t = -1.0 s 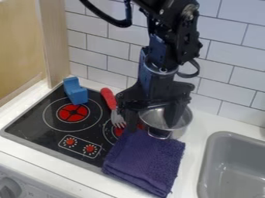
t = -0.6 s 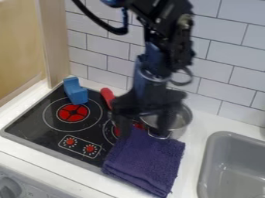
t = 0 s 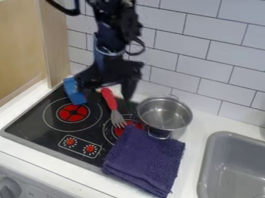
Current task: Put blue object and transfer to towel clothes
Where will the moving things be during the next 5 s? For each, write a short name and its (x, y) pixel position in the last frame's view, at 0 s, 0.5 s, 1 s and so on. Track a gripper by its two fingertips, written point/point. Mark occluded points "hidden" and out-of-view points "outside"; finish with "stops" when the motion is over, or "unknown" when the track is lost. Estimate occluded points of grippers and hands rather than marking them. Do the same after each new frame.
blue block: (76, 91) (76, 91) (76, 91) (76, 91) (77, 90) (79, 89) (79, 88) (86, 74) (111, 82) (143, 113) (150, 131)
black robot gripper: (88, 100)/(127, 100) (79, 95)/(112, 90) (74, 97)/(105, 92) (70, 101)/(101, 97) (67, 99)/(93, 95) (72, 100)/(93, 96) (71, 99)/(92, 95) (77, 85)/(99, 82) (104, 94)/(126, 90) (134, 126)/(160, 122) (138, 145)/(168, 142)

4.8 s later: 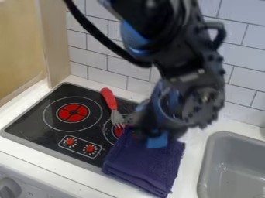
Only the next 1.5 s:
blue block: (151, 128) (149, 136) (147, 145) (145, 151)
black robot gripper: (140, 140)/(169, 137) (136, 151)/(168, 149) (132, 162)/(166, 160) (129, 171)/(165, 170)

